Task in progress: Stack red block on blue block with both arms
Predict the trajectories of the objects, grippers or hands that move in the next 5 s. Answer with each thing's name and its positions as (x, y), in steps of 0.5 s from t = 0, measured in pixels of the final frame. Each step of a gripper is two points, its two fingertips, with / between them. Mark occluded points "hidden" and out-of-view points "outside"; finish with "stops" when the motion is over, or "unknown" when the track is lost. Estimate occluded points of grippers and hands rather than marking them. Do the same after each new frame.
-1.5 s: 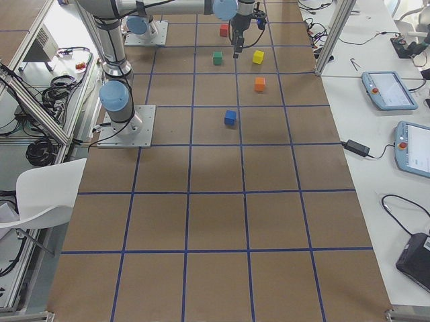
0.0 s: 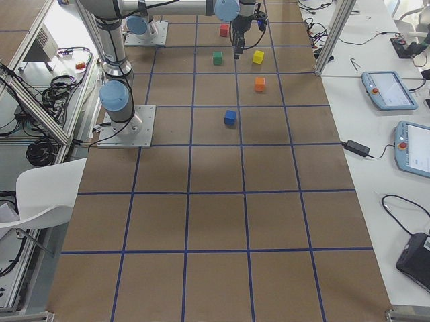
robot's left gripper: outside/(233, 5) outside/(233, 5) outside/(233, 5) outside/(233, 5) outside/(232, 5) outside/(231, 6) outside/(232, 8) (232, 6)/(230, 14) (229, 13)/(226, 20) (227, 19)/(224, 26) (226, 23)/(223, 29)

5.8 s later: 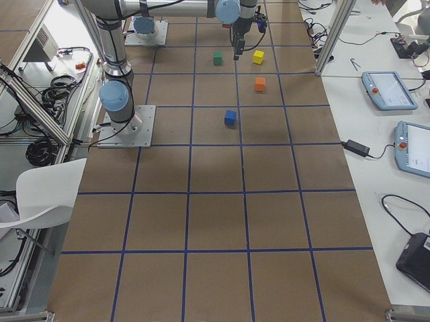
red block: (226, 22) hidden hidden hidden hidden (236, 62) (235, 65) (233, 68) (233, 69) stops
robot's left gripper: (228, 17)/(226, 22) (233, 16)/(232, 21) (235, 24)/(235, 29) (234, 35)/(235, 40) (236, 46)/(237, 51) (235, 57)/(236, 62) (233, 61)/(234, 67) (232, 62)/(233, 68) (232, 62)/(233, 68) (234, 56)/(235, 65) (240, 46)/(242, 55)

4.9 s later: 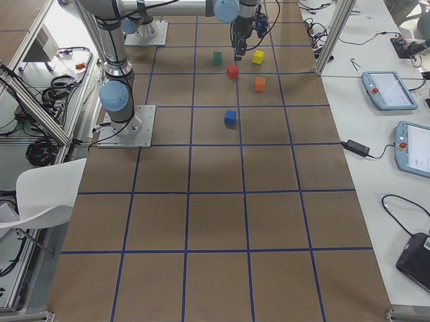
robot's left gripper: (238, 49)/(240, 58) (243, 36)/(245, 45) (243, 23)/(243, 33) (237, 12)/(236, 21) (231, 9)/(230, 17) (227, 6)/(227, 15) (224, 6)/(224, 15) stops
robot's right gripper: (234, 48)/(236, 61) (234, 49)/(236, 61) (234, 49)/(236, 61) (235, 49)/(236, 62) (238, 51)/(238, 62) (240, 50)/(242, 62) (240, 51)/(242, 62) (237, 53)/(240, 64) (234, 56)/(239, 67) (230, 64)/(235, 74) (230, 65)/(235, 75)

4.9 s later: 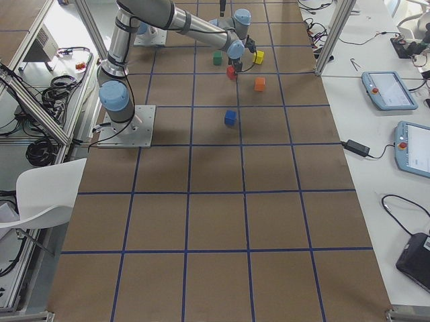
red block: (232, 72) (233, 70) (233, 69) (236, 65) (240, 70) (242, 80) (240, 91) (239, 98) (239, 105) (237, 107) (235, 109)
robot's left gripper: (223, 7)/(223, 15) (223, 5)/(223, 14) (220, 1)/(219, 10) outside/(217, 8) (218, 1)/(218, 10) (218, 2)/(217, 10) stops
robot's right gripper: (230, 65)/(235, 75) (231, 68)/(234, 74) (232, 66)/(235, 73) (235, 60)/(238, 66) (239, 65)/(241, 72) (242, 76)/(244, 83) (241, 87)/(242, 94) (240, 95)/(240, 102) (240, 101)/(239, 108) (237, 103)/(236, 110) (235, 104)/(234, 111)

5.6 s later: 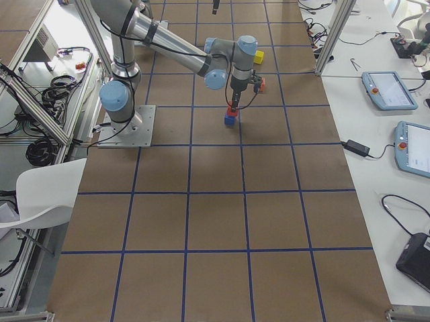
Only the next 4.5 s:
robot's left gripper: (216, 4)/(215, 13) (216, 4)/(215, 13) (216, 3)/(216, 12) outside/(220, 7) outside outside/(224, 2) outside/(228, 6) outside/(226, 2) stops
robot's right gripper: (234, 105)/(233, 112) (233, 104)/(232, 113) (234, 99)/(233, 110) (239, 80)/(239, 91) (239, 66)/(240, 77) (236, 52)/(236, 64) (236, 45)/(235, 58) stops

